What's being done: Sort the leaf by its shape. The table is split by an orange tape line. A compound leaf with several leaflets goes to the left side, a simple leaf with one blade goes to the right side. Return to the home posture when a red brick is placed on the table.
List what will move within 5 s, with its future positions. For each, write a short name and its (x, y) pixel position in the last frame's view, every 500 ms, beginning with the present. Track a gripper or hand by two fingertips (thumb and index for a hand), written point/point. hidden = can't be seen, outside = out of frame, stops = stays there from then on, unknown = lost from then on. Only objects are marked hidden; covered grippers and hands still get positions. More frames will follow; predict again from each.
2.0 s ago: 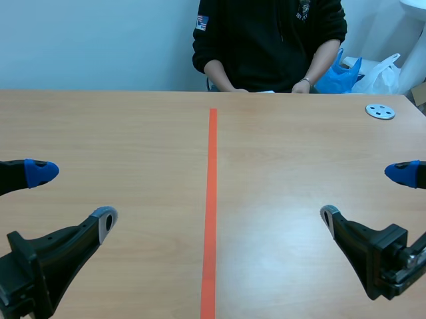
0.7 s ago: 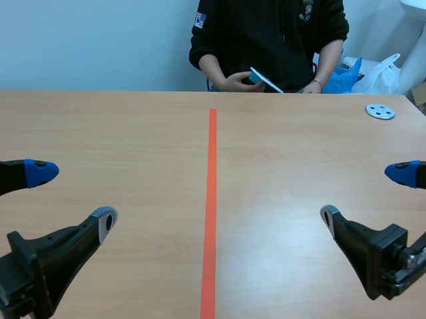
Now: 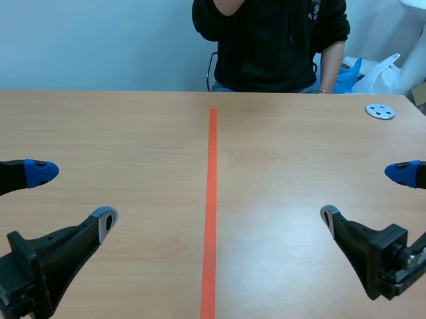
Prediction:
large white card with branching leaf: hidden (236, 112) (206, 194) (209, 193) (209, 193) (208, 193) (207, 193) (214, 185) (236, 168) (314, 126) (362, 124)
hand on the left: outside (223, 120)/(218, 136) (223, 193)/(195, 199) (241, 176)/(177, 183) (238, 109)/(219, 119) (234, 94)/(226, 105) (234, 93)/(226, 104) (235, 92)/(227, 104) (239, 90)/(233, 101) (261, 76)/(262, 84) (254, 84)/(255, 92)
hand on the right: outside outside outside outside outside (315, 93)/(319, 100) outside outside (370, 89)/(376, 89) (315, 66)/(307, 68) outside
robot's right gripper: (330, 209)/(390, 173) (330, 209)/(390, 173) (329, 201)/(388, 166) (312, 184)/(368, 148) (250, 194)/(294, 162) (180, 212)/(218, 177) (193, 206)/(205, 195) (197, 201)/(200, 197) (219, 180)/(222, 177) (293, 130)/(297, 128) (370, 115)/(375, 114)

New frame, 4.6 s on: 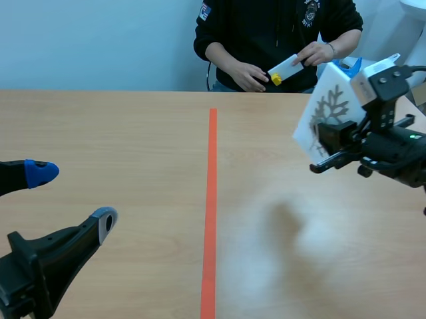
large white card with branching leaf: (330, 118) (370, 126) (388, 135) (375, 146) (368, 157) stops
white card with fern leaf: (286, 69) hidden hidden hidden hidden hidden (242, 59) (226, 94) (206, 174) (208, 205) (208, 205)
hand on the left: (266, 73)/(268, 80) (251, 87)/(251, 95) (243, 96)/(241, 104) (244, 96)/(242, 104) (246, 94)/(245, 102) (243, 84)/(245, 92) (237, 71)/(241, 76) (227, 97)/(222, 105) (220, 174)/(189, 186) (235, 168)/(191, 179) (234, 103)/(213, 114)
robot's right gripper: (315, 125)/(319, 123) (375, 117)/(380, 116) (372, 135)/(377, 135) (361, 149)/(366, 150) (347, 150)/(376, 153) (352, 121)/(397, 123) (388, 88)/outside (377, 123)/outside (359, 146)/(423, 126) (337, 159)/(399, 134) (273, 186)/(322, 155)

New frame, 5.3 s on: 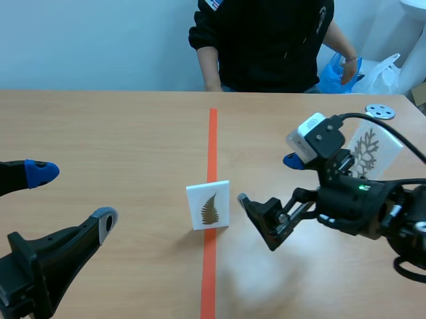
white card with fern leaf: (208, 205) (208, 207) (207, 208) (236, 185) (271, 156) (304, 153) (336, 167) (355, 172) (354, 180) (353, 184) (352, 184)
hand on the right: (342, 68)/(342, 84) outside outside outside outside outside outside (341, 86)/(347, 87) (316, 91)/(320, 96) (301, 94)/(304, 102) (301, 94)/(304, 102)
robot's right gripper: (241, 197)/(282, 164) (182, 234)/(218, 196) (196, 220)/(209, 207) (203, 213)/(206, 210) (246, 154)/(249, 153) (333, 162)/(336, 162) (341, 180)/(344, 180) (352, 173)/(355, 173) (354, 175)/(357, 175) (351, 182)/(360, 182) (351, 165)/(371, 164)

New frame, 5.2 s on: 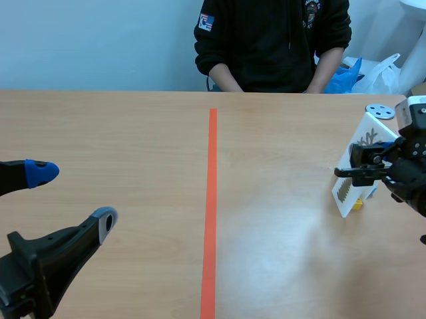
white card with maple leaf: hidden hidden hidden (222, 125) (216, 155) (210, 186) (206, 204) stops
hand on the left: outside outside outside (218, 126)/(220, 142) (223, 113)/(221, 123) (229, 100)/(221, 103) (231, 92)/(222, 94) (230, 93)/(222, 99) stops
robot's left gripper: (58, 175)/(109, 209) (58, 175)/(109, 209) (58, 175)/(109, 209) (58, 175)/(109, 209) (58, 175)/(109, 209) (62, 179)/(113, 215) (102, 189)/(141, 222) (155, 189)/(185, 227) (196, 188)/(224, 225) (205, 196)/(230, 227) (203, 195)/(222, 216)
robot's right gripper: (355, 147)/(376, 146) (364, 102)/(387, 100) (338, 173)/(394, 150) (334, 191)/(391, 164) (335, 191)/(392, 164) (335, 191)/(392, 163) (335, 190)/(393, 163) (337, 186)/(396, 159) stops

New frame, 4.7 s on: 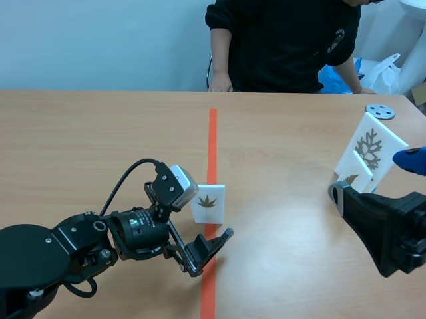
white card with maple leaf: (206, 204) (206, 204) (202, 187) (187, 169) (130, 148) (82, 149) (35, 150) (40, 156) (45, 162) (49, 167) (49, 167)
hand on the left: (232, 92)/(226, 100) (230, 92)/(224, 99) (232, 92)/(225, 101) (233, 92)/(226, 102) (230, 92)/(224, 100) (230, 92)/(224, 100) (230, 92)/(224, 100) (236, 92)/(231, 101) (242, 93)/(238, 101) (244, 94)/(242, 104) (235, 99)/(236, 113)
hand on the right: (363, 98)/(376, 95) outside outside (337, 92)/(347, 93) (339, 85)/(343, 90) outside outside outside outside (288, 92)/(277, 92) outside
robot's left gripper: (204, 196)/(228, 226) (202, 193)/(221, 215) (204, 194)/(205, 195) (187, 163)/(188, 163) (124, 146)/(125, 146) (43, 148)/(44, 148) (36, 154)/(37, 154) (42, 161)/(47, 159) (29, 146)/(61, 139) (54, 103)/(97, 107) (113, 122)/(159, 148)

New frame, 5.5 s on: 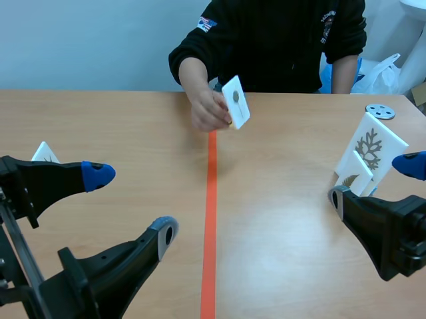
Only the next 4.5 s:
white card with round leaf: (236, 102) (208, 212) (205, 213) (205, 213) (205, 213) (205, 213) (205, 213) (205, 213) (202, 211) (200, 203)
hand on the left: (226, 104)/(230, 122) (217, 201)/(195, 208) (237, 186)/(167, 198) (242, 95)/(226, 106) (230, 94)/(223, 104) (230, 94)/(224, 104) (236, 95)/(229, 106) stops
hand on the right: outside outside outside outside outside (332, 80)/(337, 83) (331, 97)/(343, 94) outside outside (329, 97)/(339, 94)
robot's left gripper: (114, 177)/(168, 217) (114, 167)/(169, 207) (113, 182)/(163, 222) (114, 185)/(153, 216) (146, 197)/(176, 235) (177, 193)/(205, 231) (203, 209)/(224, 240) (208, 200)/(219, 213) (197, 209)/(201, 214) (199, 202)/(200, 203)

